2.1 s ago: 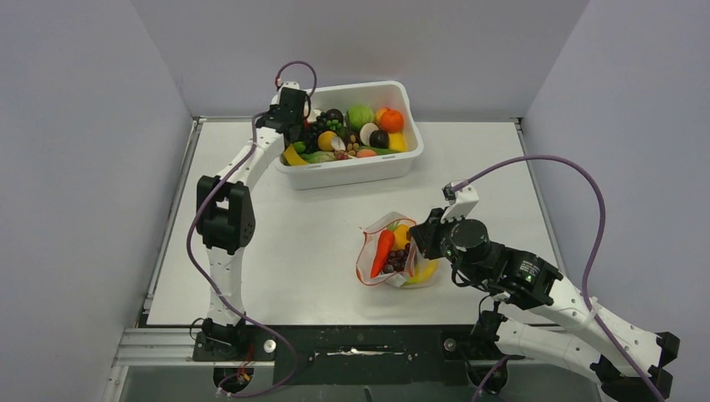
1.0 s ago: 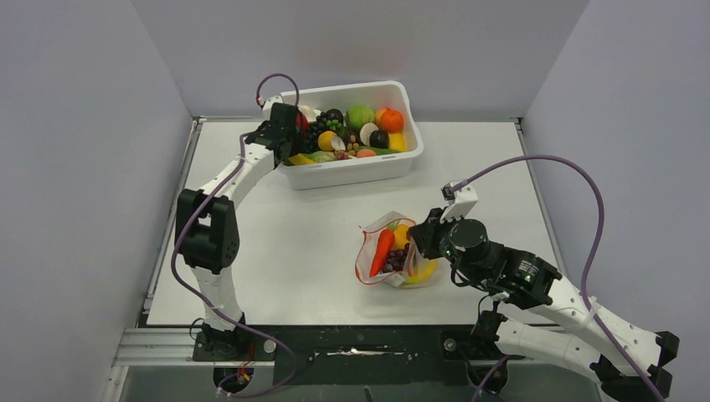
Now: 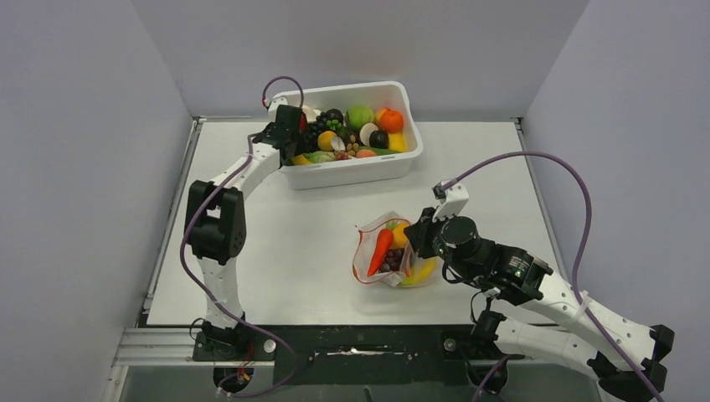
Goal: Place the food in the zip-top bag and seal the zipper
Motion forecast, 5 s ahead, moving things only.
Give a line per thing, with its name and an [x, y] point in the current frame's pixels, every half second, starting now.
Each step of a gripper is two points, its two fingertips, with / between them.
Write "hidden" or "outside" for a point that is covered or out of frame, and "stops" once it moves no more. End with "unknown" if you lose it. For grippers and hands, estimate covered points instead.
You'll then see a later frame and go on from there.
clear zip-top bag with orange zipper: [393, 252] [386, 250] [374, 250] [357, 249] [351, 242] [344, 236] [342, 231] [335, 224] [332, 215] stops
yellow banana: [296, 157] [298, 150] [290, 165] [291, 192] [297, 216] [297, 220] [303, 220] [293, 206] [294, 201] [299, 204] [306, 213]
orange carrot: [380, 251] [375, 248] [362, 245] [341, 252] [336, 244] [329, 235] [326, 230] [319, 220] [316, 209] [316, 215] [316, 219]
yellow banana: [420, 273] [412, 273] [397, 273] [383, 267] [376, 258] [366, 256] [363, 251] [352, 246] [349, 235] stops
dark purple grape bunch: [394, 260] [386, 258] [377, 257] [356, 258] [351, 250] [350, 243] [355, 238] [348, 231] [345, 222] stops
robot's left gripper: [289, 150]/[297, 147] [281, 131]/[290, 128] [275, 143]/[284, 142] [286, 176]/[293, 175] [297, 198]/[303, 199] [292, 203]/[299, 202] [296, 204]/[303, 202] [279, 187]/[286, 185] [279, 184]/[287, 181] [288, 191]/[296, 189] [295, 199]/[304, 197]
robot's right gripper: [407, 228]/[407, 228] [397, 229]/[397, 229] [382, 225]/[382, 225] [372, 218]/[372, 218] [357, 210]/[357, 210] [348, 207]/[348, 207] [341, 200]/[341, 200] [338, 188]/[338, 188] [333, 182]/[333, 182] stops

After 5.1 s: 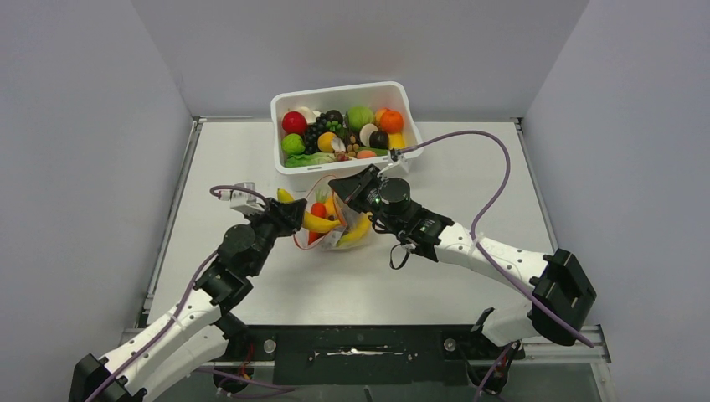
yellow banana: [307, 215] [293, 208] [290, 199] [291, 200] [304, 209] [306, 210] [309, 206] [322, 212] [321, 213] [321, 217] [324, 221]
orange carrot: [316, 220] [312, 215] [307, 214] [305, 212] [305, 211] [306, 212] stops
robot's left gripper: [296, 201]/[303, 199] [278, 191]/[286, 190] [269, 185]/[277, 183] [270, 188]/[278, 185] [285, 187]/[296, 184] [293, 196]/[294, 196] [291, 182]/[293, 182] [292, 198]/[305, 197] [294, 212]/[306, 210] [289, 230]/[301, 228] [291, 230]/[303, 228]
robot's right gripper: [332, 183]/[332, 183] [332, 179]/[332, 179] [322, 176]/[322, 176] [322, 177]/[322, 177] [322, 176]/[322, 176] [322, 177]/[322, 177] [321, 181]/[321, 181] [320, 182]/[320, 182] [322, 181]/[322, 181] [318, 187]/[318, 187] [319, 196]/[319, 196]

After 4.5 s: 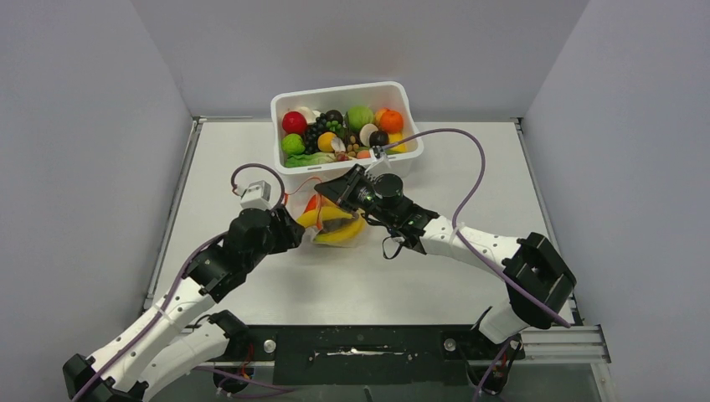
clear zip-top bag with orange zipper: [328, 213] [329, 216] [332, 220] [329, 224] [331, 223] [336, 222] [341, 225] [338, 225] [326, 227] [319, 230] [318, 231]
orange carrot: [311, 209] [311, 212] [311, 216] [312, 231] [312, 229] [314, 226] [317, 231] [315, 230] [308, 227] [303, 227] [301, 227]
yellow banana: [343, 233] [345, 236] [346, 238] [347, 240] [350, 241] [355, 243] [362, 246] [357, 248] [340, 256] [328, 262] [332, 261]
dark purple grape bunch: [337, 224] [338, 226] [339, 229] [335, 228] [341, 228] [349, 228] [354, 231] [349, 231] [333, 234] [324, 237] [324, 238]
robot's left gripper: [289, 230]/[301, 227] [291, 230]/[303, 228] [306, 237]/[311, 236] [300, 223]/[306, 222] [302, 226]/[315, 225] [290, 219]/[304, 218] [294, 233]/[302, 232] [301, 243]/[302, 243] [298, 220]/[298, 220] stops
robot's right gripper: [318, 187]/[318, 187] [319, 196]/[319, 196] [317, 201]/[317, 201] [317, 206]/[317, 206] [317, 208]/[317, 208] [341, 194]/[341, 194] [344, 194]/[344, 194] [345, 194]/[345, 194] [346, 197]/[346, 197] [329, 201]/[335, 200] [350, 154]/[367, 152]

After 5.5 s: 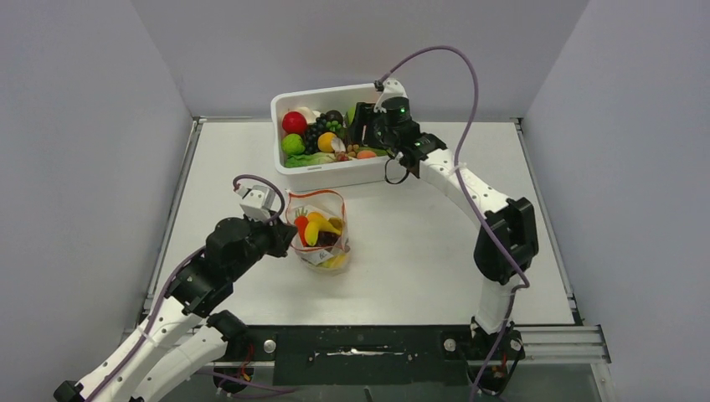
white oyster mushroom: [338, 144] [338, 144] [338, 144] [338, 144] [348, 144] [358, 143] [375, 141] [377, 150] [348, 178] [331, 199] [328, 211]
robot's right gripper: [350, 131]/[367, 130] [336, 134]/[349, 134] [333, 139]/[346, 138] [335, 142]/[341, 143] [343, 139]/[344, 140] [352, 131]/[354, 131] [368, 126]/[369, 126] [369, 138]/[371, 138] [341, 167]/[343, 167] [325, 186]/[326, 186] [318, 197]/[322, 196]

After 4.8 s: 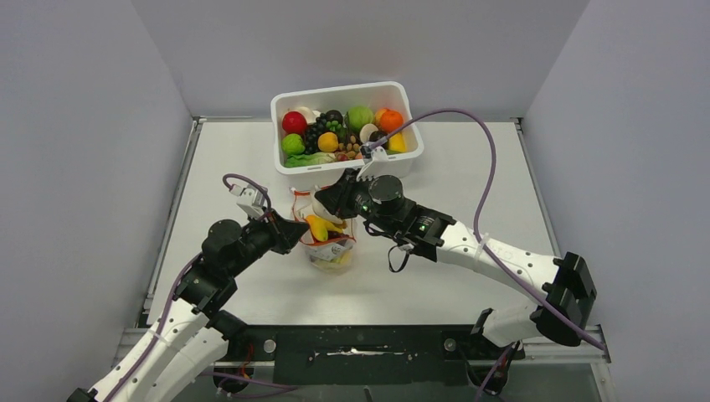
clear zip-top bag with orange zipper: [325, 228] [325, 228] [325, 228] [325, 228] [329, 230] [348, 248] [356, 254] [358, 257] [359, 258] [359, 262] [358, 267]
yellow banana: [321, 228] [321, 228] [321, 228] [320, 228] [319, 230] [337, 254] [346, 261] [348, 263] [348, 265] [348, 270] [348, 275]
white oyster mushroom: [326, 208] [331, 217] [331, 217] [331, 218] [337, 222] [352, 236] [360, 242] [362, 244] [361, 245] [357, 248] [355, 251]
orange carrot: [309, 231] [309, 231] [309, 231] [309, 231] [311, 234] [329, 260] [337, 267] [340, 271] [342, 275] [344, 281] [347, 286]
yellow banana: [341, 260] [341, 260] [341, 260] [341, 260] [345, 263] [369, 278] [377, 284] [379, 286] [382, 282] stops
dark purple grape bunch: [335, 235] [335, 235] [335, 235] [335, 235] [337, 238] [360, 255] [368, 261] [369, 265] [370, 266] [368, 270] [365, 276]
robot's left gripper: [308, 224]/[308, 224] [308, 224]/[308, 224] [308, 224]/[308, 224] [308, 224]/[308, 224] [304, 222]/[310, 226] [301, 235]/[308, 254] [305, 239]/[310, 259] [316, 239]/[320, 258] [326, 249]/[326, 250] [322, 256]/[322, 256] [322, 257]/[322, 257]
robot's right gripper: [319, 194]/[320, 194] [322, 202]/[333, 199] [339, 216]/[356, 204] [343, 244]/[355, 231] [357, 241]/[357, 241] [382, 255]/[382, 255] [388, 258]/[388, 258] [391, 264]/[391, 264] [391, 264]/[391, 264] [384, 256]/[391, 239] [346, 250]/[350, 236]

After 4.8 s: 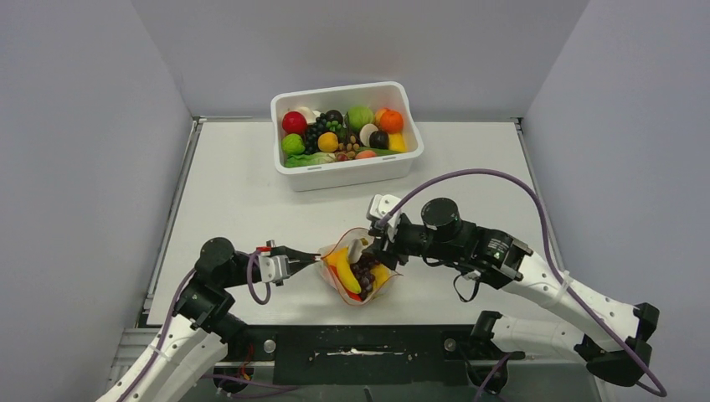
clear zip-top bag with orange zipper: [358, 267] [358, 268] [358, 268] [358, 268] [358, 268] [356, 270] [350, 278] [351, 282] [357, 280] stops
yellow banana: [379, 279] [378, 282] [380, 282] [380, 282] [380, 281] [379, 282] [377, 289] [377, 298] stops
dark purple grape bunch: [365, 274] [366, 279] [367, 280] [367, 280] [368, 281] [368, 282] hidden [356, 301] stops
robot's right gripper: [362, 248]/[367, 234] [327, 266]/[328, 254] [320, 263]/[320, 253] [319, 260]/[319, 257] [319, 259]/[319, 257] [328, 262]/[328, 259] [343, 258]/[343, 256] [358, 256]/[358, 253] [362, 256]/[363, 254] [357, 259]/[357, 257] [356, 259]/[357, 257]

